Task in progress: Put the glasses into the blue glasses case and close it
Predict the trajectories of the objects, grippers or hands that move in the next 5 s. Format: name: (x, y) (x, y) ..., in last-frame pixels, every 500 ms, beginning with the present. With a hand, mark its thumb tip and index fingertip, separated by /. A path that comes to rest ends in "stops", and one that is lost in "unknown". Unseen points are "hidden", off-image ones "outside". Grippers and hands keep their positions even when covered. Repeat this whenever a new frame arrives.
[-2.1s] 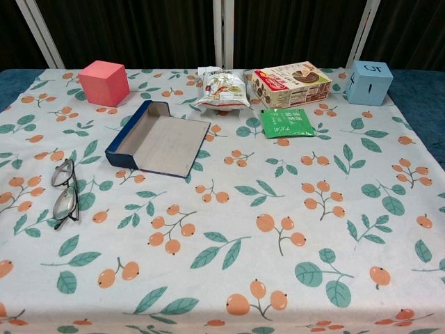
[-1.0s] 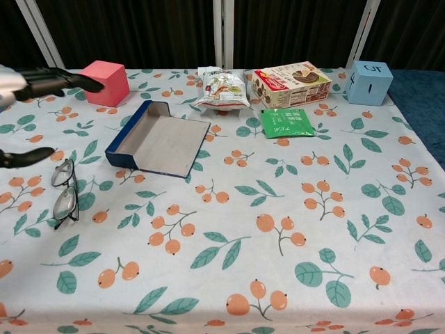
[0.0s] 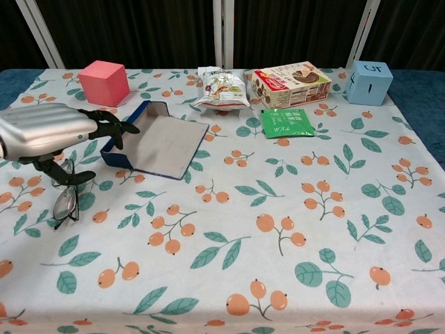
blue glasses case: (156, 141) (130, 143) (102, 139) (97, 138) stops
wire-framed glasses: (65, 193) (65, 193) (55, 192) (55, 192) (55, 192) (55, 192) (55, 192) (55, 192) (55, 191) (57, 189) (61, 176)
left robot hand: (95, 174)/(120, 148) (59, 164)/(81, 141) (41, 142)/(58, 125) (44, 136)/(65, 113) (13, 159)/(54, 111) (21, 199)/(63, 156) (38, 200)/(67, 170) (51, 193)/(65, 177) (54, 184)/(61, 179) (56, 182)/(58, 180) (58, 170)/(59, 168)

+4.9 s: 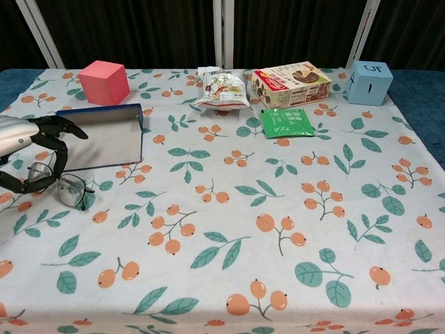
blue glasses case: (97, 138) (97, 138) (97, 138) (97, 138) (97, 138) (97, 138) (97, 138) (97, 138) (97, 138) (96, 133) (96, 125)
wire-framed glasses: (58, 184) (74, 142) (90, 131) (95, 125) (95, 127) (95, 127) (96, 127) (96, 127) (96, 127) (96, 124) (96, 121)
left robot hand: (55, 178)/(56, 176) (68, 138)/(70, 135) (88, 128)/(88, 125) (92, 123)/(93, 121) (91, 126)/(93, 122) (90, 126)/(92, 122) (95, 126)/(101, 106) (99, 155)/(106, 124) (97, 173)/(101, 143) (96, 162)/(97, 144) (90, 146)/(92, 135)

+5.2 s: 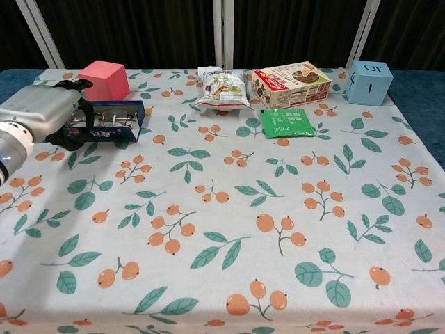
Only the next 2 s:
blue glasses case: (97, 122) (85, 131) (41, 159) (55, 151) (55, 148)
wire-framed glasses: (97, 119) (86, 131) (43, 165) (57, 158) (58, 154)
left robot hand: (85, 138)/(90, 129) (66, 132)/(69, 125) (11, 143)/(15, 134) (41, 137)/(47, 128) (46, 136)/(52, 126)

